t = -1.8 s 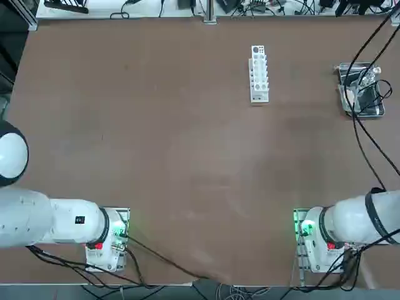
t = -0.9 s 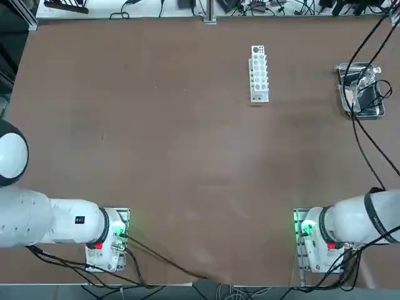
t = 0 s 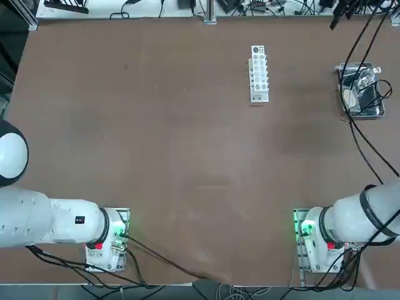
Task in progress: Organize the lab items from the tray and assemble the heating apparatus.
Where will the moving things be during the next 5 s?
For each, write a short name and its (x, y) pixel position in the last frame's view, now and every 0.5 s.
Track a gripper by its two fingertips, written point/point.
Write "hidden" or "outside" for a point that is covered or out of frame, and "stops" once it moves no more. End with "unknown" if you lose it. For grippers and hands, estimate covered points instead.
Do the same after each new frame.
right gripper: (331, 29)/(348, 18) (338, 39)/(346, 23) (338, 53)/(339, 35) (339, 65)/(338, 47) (340, 71)/(337, 55) (340, 75)/(336, 59) (339, 76)/(335, 61) (338, 75)/(335, 63) (337, 73)/(334, 64) (337, 72)/(334, 64) (336, 70)/(334, 64)

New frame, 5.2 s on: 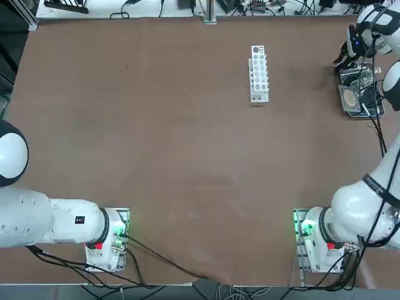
clear glass test tube: (349, 67) (351, 50) (348, 32) (328, 26) (304, 24) (279, 25) (264, 27) (258, 27) (258, 31) (257, 33) (257, 35)
right gripper: (336, 69)/(334, 64) (338, 53)/(337, 46) (333, 32)/(333, 25) (317, 19)/(318, 14) (299, 10)/(300, 6) (279, 6)/(279, 1) (265, 10)/(266, 6) (260, 9)/(261, 5) (260, 17)/(261, 13) (260, 20)/(261, 15) (261, 22)/(261, 17)

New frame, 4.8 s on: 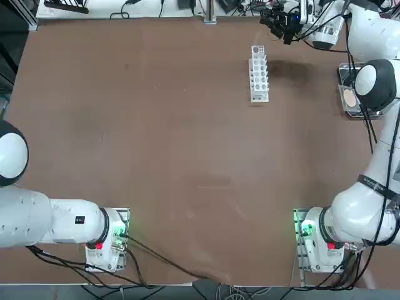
clear glass test tube: (257, 35) (258, 35) (258, 35) (258, 37) (259, 39) (260, 41) (260, 42) (260, 44) (260, 46) stops
right gripper: (260, 22)/(261, 17) (262, 22)/(262, 17) (261, 23)/(262, 18) (261, 24)/(262, 20) (262, 27)/(262, 23) (261, 29)/(262, 25) (261, 31)/(261, 27) (260, 34)/(261, 29) (259, 36)/(260, 31) (259, 39)/(259, 33) (259, 41)/(260, 32)

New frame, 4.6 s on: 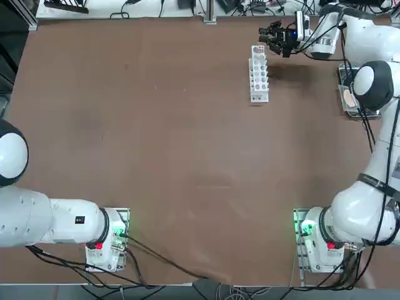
right gripper: (259, 40)/(259, 33) (260, 42)/(260, 31) (261, 44)/(261, 29) (266, 43)/(266, 26) (287, 34)/(286, 18) (310, 29)/(307, 14) (336, 34)/(336, 21) (359, 41)/(361, 31) (362, 47)/(370, 41) (366, 53)/(378, 50) (367, 58)/(383, 58)

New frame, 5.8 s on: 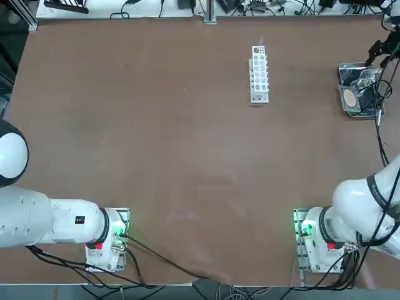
glass alcohol lamp: (366, 78) (366, 78) (366, 78) (366, 78) (366, 78) (367, 75) (368, 72) (365, 60) (352, 44) (324, 52) (300, 72)
right gripper: (366, 65)/(383, 67) (366, 72)/(382, 72) (366, 73)/(381, 73) (366, 74)/(379, 74) (366, 76)/(378, 76) (367, 72)/(379, 71) (369, 68)/(380, 67) (365, 54)/(375, 54) (350, 38)/(359, 40) (321, 46)/(329, 47) (298, 66)/(306, 67)

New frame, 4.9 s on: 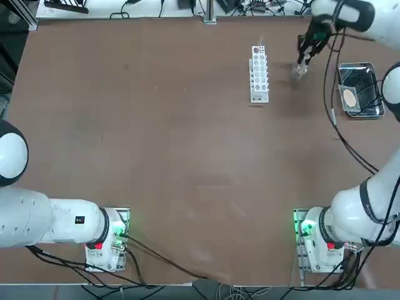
glass alcohol lamp: (301, 69) (297, 80) (297, 86) (303, 88) (305, 90) stops
right gripper: (299, 62)/(307, 64) (295, 75)/(303, 76) (296, 81)/(304, 82) (301, 83)/(309, 83) (302, 85)/(312, 86) (303, 81)/(318, 82) (327, 67)/(344, 70) (356, 63)/(372, 72) (373, 66)/(386, 78) (377, 68)/(388, 81) (379, 69)/(388, 82)

